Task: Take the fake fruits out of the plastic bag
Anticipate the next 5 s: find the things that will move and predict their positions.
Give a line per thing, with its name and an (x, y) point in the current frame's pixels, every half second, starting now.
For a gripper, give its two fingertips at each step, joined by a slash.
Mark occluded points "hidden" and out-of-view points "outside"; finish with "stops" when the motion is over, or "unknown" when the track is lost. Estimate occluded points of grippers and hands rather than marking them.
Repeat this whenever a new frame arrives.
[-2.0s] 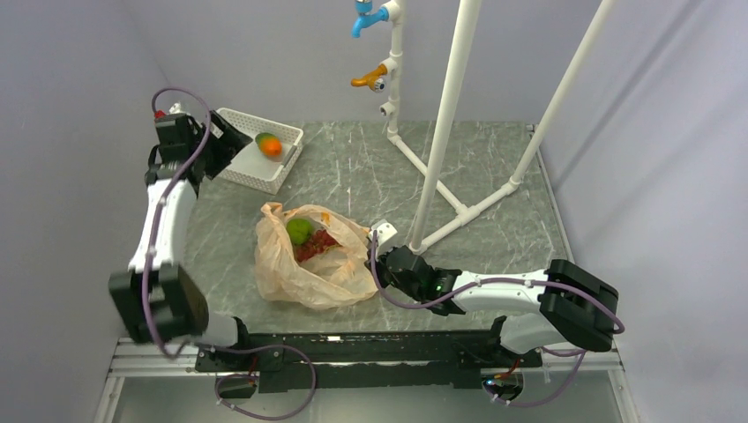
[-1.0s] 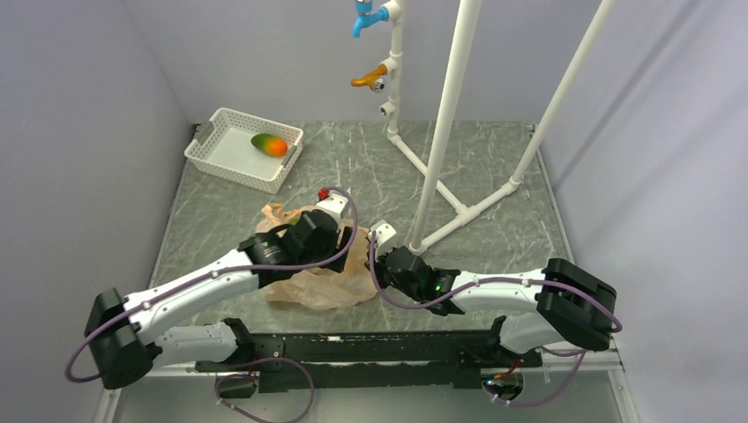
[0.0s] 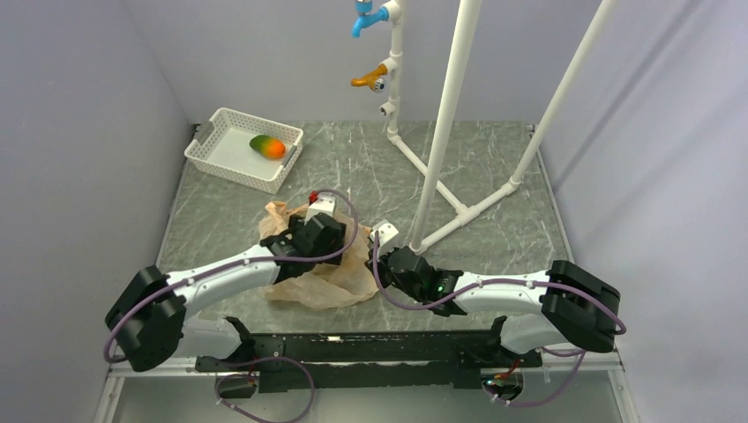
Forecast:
robot's left gripper: (305, 243)/(335, 249) (308, 235)/(337, 241) (315, 241)/(329, 245) (318, 226)/(322, 227) (304, 236)/(324, 237) (297, 270)/(320, 268) (311, 253)/(330, 245) (302, 255)/(322, 249) (303, 231)/(325, 229) (315, 236)/(338, 238) (321, 235)/(329, 236)
robot's right gripper: (366, 262)/(366, 262) (366, 264)/(366, 263) (366, 265)/(366, 265) (366, 265)/(366, 265) (361, 268)/(362, 268) (345, 280)/(346, 280) (347, 278)/(348, 277) (349, 276)/(350, 275) (350, 274)/(351, 274) stops

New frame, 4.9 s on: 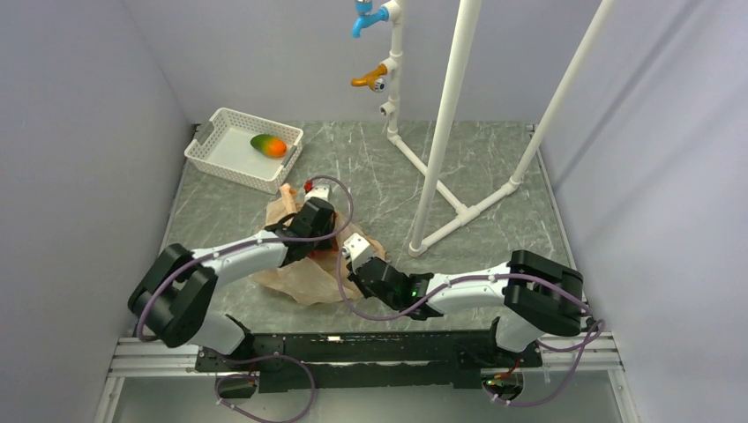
bunch of red grapes: (318, 248) (316, 240) (315, 234) (303, 218) (277, 185) (247, 162) (220, 153) (237, 138) (248, 140) stops
robot's left gripper: (322, 237)/(329, 237) (316, 228)/(324, 228) (308, 229)/(315, 230) (305, 211)/(312, 212) (271, 177)/(280, 178) (241, 151)/(250, 150) (211, 142)/(219, 138) (229, 123)/(238, 116) (227, 148)/(244, 130) (256, 177)/(279, 178) (300, 243)/(315, 245)

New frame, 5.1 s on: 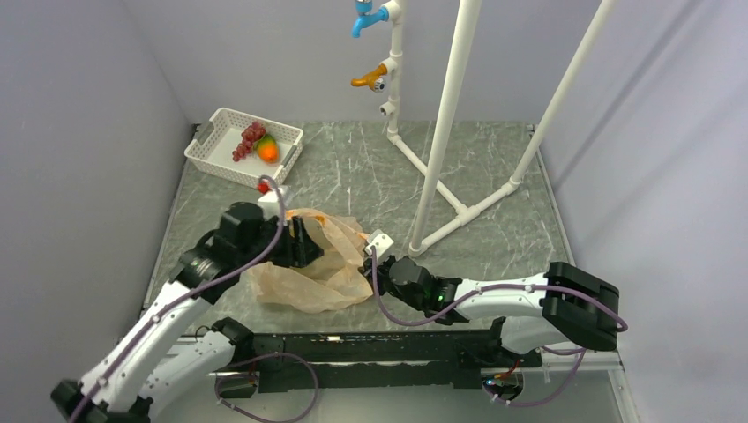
round green fruit: hidden hidden (299, 252) hidden (305, 255) hidden hidden hidden hidden (292, 203) hidden
robot's left gripper: (307, 249)/(323, 251) (300, 272)/(311, 272) (273, 285)/(296, 278) (276, 257)/(309, 249) (284, 255)/(311, 251) (279, 262)/(311, 258) (289, 250)/(312, 246) (294, 242)/(316, 239) (303, 252)/(324, 254) (280, 203)/(303, 205) (238, 181)/(264, 176)
robot's right gripper: (359, 268)/(359, 268) (354, 277)/(354, 277) (340, 298)/(341, 298) (338, 299)/(338, 299) (339, 296)/(340, 296) (340, 297)/(340, 297) (340, 297)/(340, 297) (342, 290)/(343, 289) (353, 272)/(353, 271) stops

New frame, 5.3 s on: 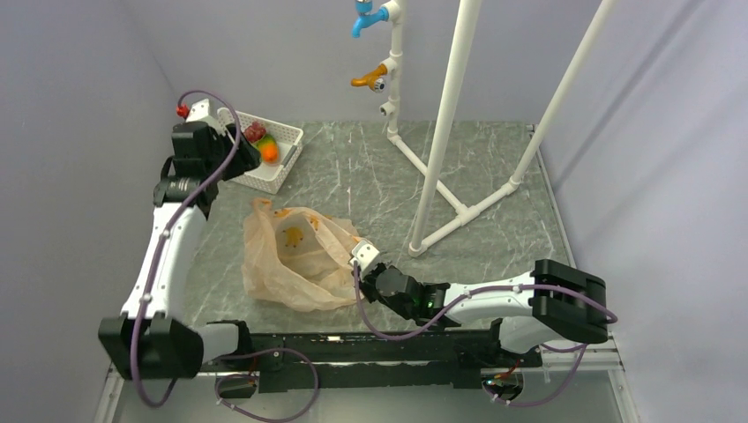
translucent peach plastic bag: (303, 259) (305, 260) (297, 253) (299, 254) (297, 250) (292, 242) (287, 234) (323, 209) (312, 188) (331, 196) (334, 196)
robot's left gripper: (237, 161)/(258, 153) (236, 158)/(252, 146) (236, 159)/(247, 146) (240, 163)/(247, 150) (226, 162)/(238, 142) (220, 156)/(234, 136) (215, 143)/(234, 126) (214, 143)/(235, 127) (214, 143)/(235, 127) (217, 143)/(238, 127) (245, 145)/(269, 135)
robot's right gripper: (352, 272)/(352, 272) (357, 274)/(358, 273) (342, 266)/(342, 266) (348, 269)/(349, 269) (349, 270)/(349, 269) (342, 261)/(342, 260) (334, 209)/(334, 209) (364, 160)/(364, 160) (359, 166)/(367, 159) (360, 200)/(384, 178) (356, 210)/(387, 187)

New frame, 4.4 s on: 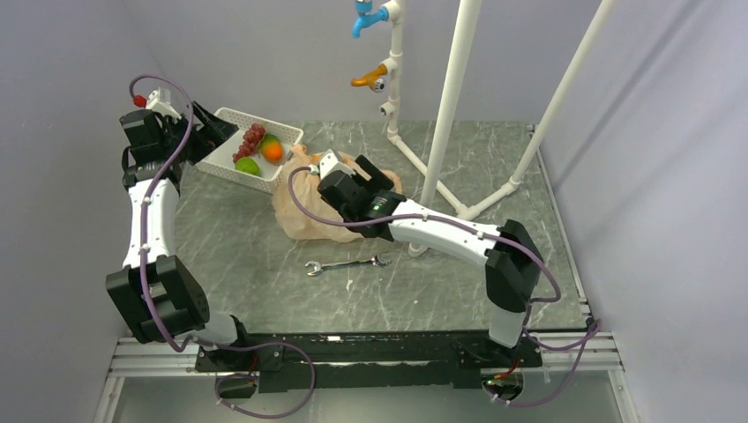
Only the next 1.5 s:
robot's left gripper: (216, 143)/(237, 127) (235, 145)/(259, 133) (272, 148)/(303, 152) (229, 186)/(265, 201)
robot's right gripper: (359, 197)/(382, 175) (357, 209)/(387, 186) (365, 204)/(399, 179) (408, 204)/(445, 181)

